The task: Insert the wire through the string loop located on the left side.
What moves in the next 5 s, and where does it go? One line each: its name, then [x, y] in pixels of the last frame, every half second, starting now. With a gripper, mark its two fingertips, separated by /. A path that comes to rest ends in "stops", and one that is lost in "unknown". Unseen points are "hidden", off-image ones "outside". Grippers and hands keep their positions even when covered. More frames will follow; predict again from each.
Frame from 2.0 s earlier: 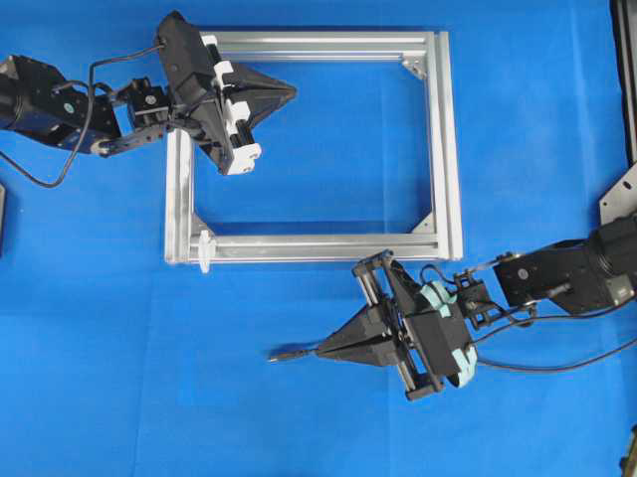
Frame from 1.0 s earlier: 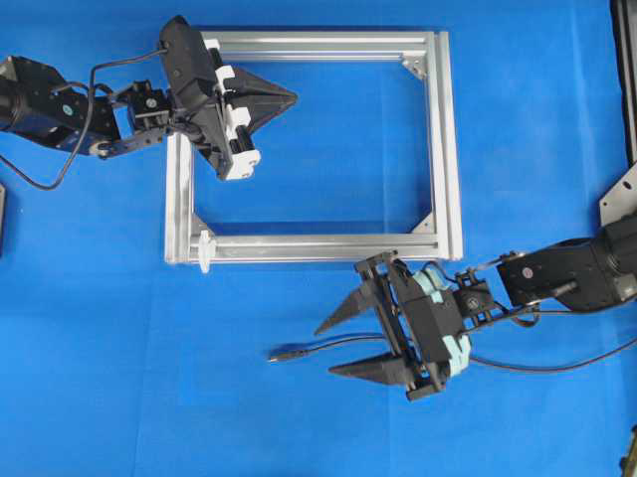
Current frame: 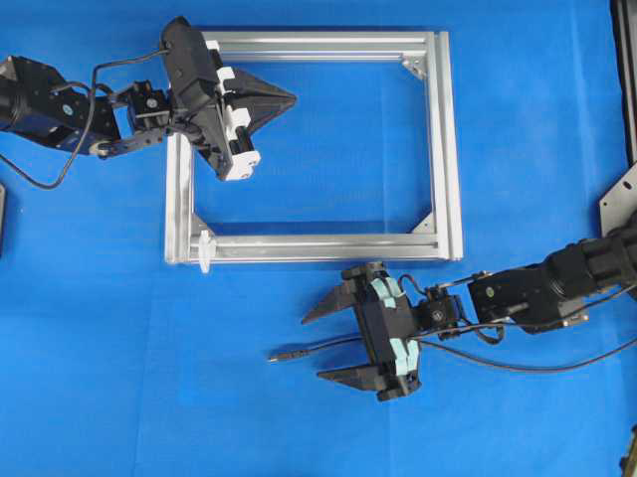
black wire with plug: [456, 353] [455, 351] [455, 349] [453, 344] [451, 336] [449, 328] [447, 319] [444, 304] [440, 289] [433, 280] [424, 281]
robot's right gripper: [319, 381]/[307, 323] [314, 353]/[314, 352] [314, 353]/[314, 352] [317, 353]/[317, 351] [318, 353]/[317, 351] [317, 353]/[317, 352] [306, 305]/[306, 303] [301, 238]/[301, 237] [300, 238]/[300, 237] [272, 244]/[272, 242] [259, 245]/[259, 244]

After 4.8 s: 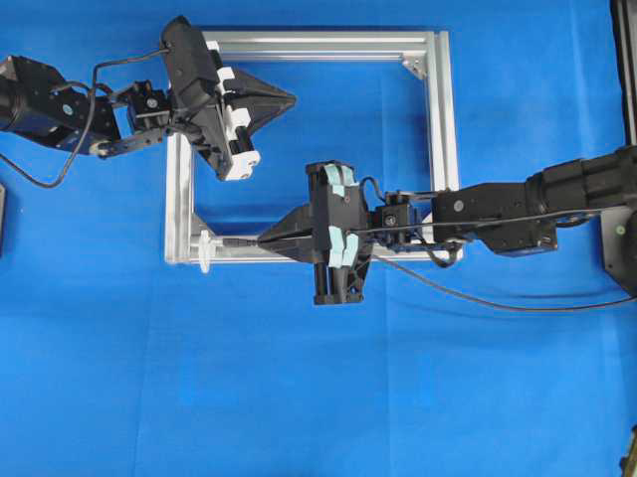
black wire with plug: [424, 281] [423, 281] [423, 281] [423, 281] [422, 283] [415, 292] [407, 291] [398, 288] stops
robot's left gripper: [295, 97]/[296, 101] [295, 97]/[296, 101] [295, 97]/[296, 101] [295, 98]/[297, 101] [295, 97]/[296, 101] [295, 97]/[297, 101] [295, 97]/[296, 101] [295, 97]/[297, 101] [240, 106]/[241, 110] [167, 120]/[168, 124] [171, 193]/[171, 197]
robot's right gripper: [261, 245]/[261, 244] [259, 245]/[259, 244] [259, 245]/[259, 244] [259, 245]/[259, 244] [259, 246]/[259, 245] [250, 251]/[250, 250] [216, 244]/[216, 243] [208, 246]/[208, 244] stops

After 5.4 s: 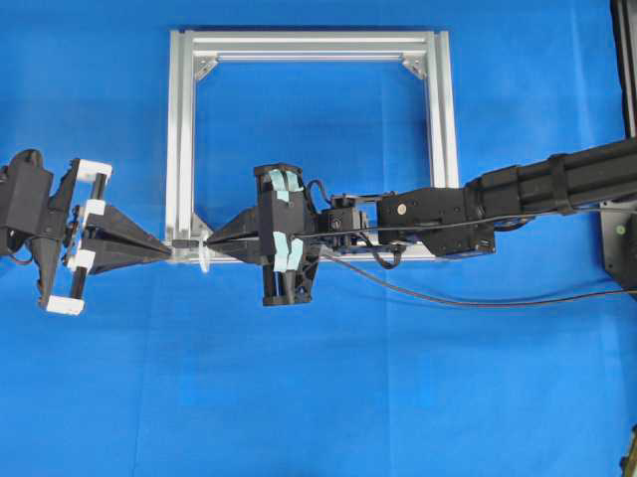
black wire with plug: [396, 287] [396, 287] [396, 287] [396, 287] [396, 287] [396, 287] [396, 288] [395, 288] [382, 295] [356, 295] [347, 299]
robot's left gripper: [166, 251]/[165, 256] [168, 242]/[165, 259] [174, 214]/[162, 282] [197, 213]/[192, 276] [196, 213]/[191, 275] [194, 231]/[192, 258] [192, 242]/[191, 251] [191, 241]/[190, 251] [167, 242]/[166, 251] [113, 245]/[112, 254] [93, 245]/[92, 254]
robot's right gripper: [209, 246]/[209, 245] [209, 245]/[209, 244] [208, 245]/[208, 244] [208, 246]/[208, 245] [208, 246]/[208, 245] [208, 246]/[208, 245] [210, 248]/[210, 247] [212, 276]/[214, 221] [220, 281]/[222, 218] stops

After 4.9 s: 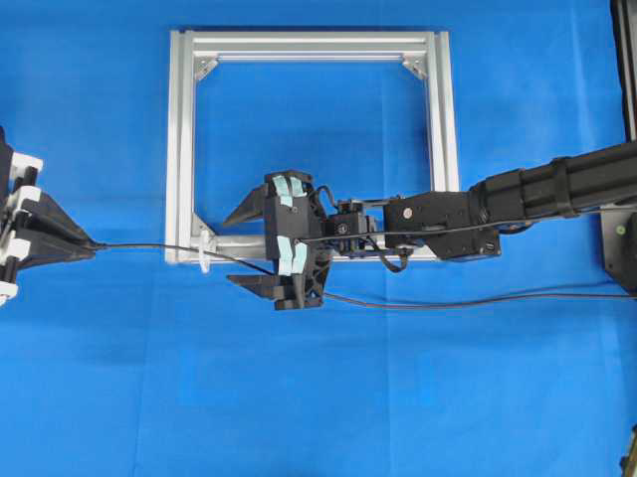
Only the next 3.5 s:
black wire with plug: [347, 299] [347, 299] [347, 299] [359, 300] [366, 301] stops
robot's left gripper: [94, 245]/[92, 254] [94, 246]/[92, 255] [92, 244]/[90, 256] [94, 222]/[83, 277] [95, 213]/[80, 271] [86, 191]/[69, 255] stops
robot's right gripper: [223, 284]/[225, 220] [224, 284]/[225, 220] [224, 285]/[225, 221] [223, 284]/[225, 221] [211, 276]/[213, 207] [206, 260]/[208, 185] stops

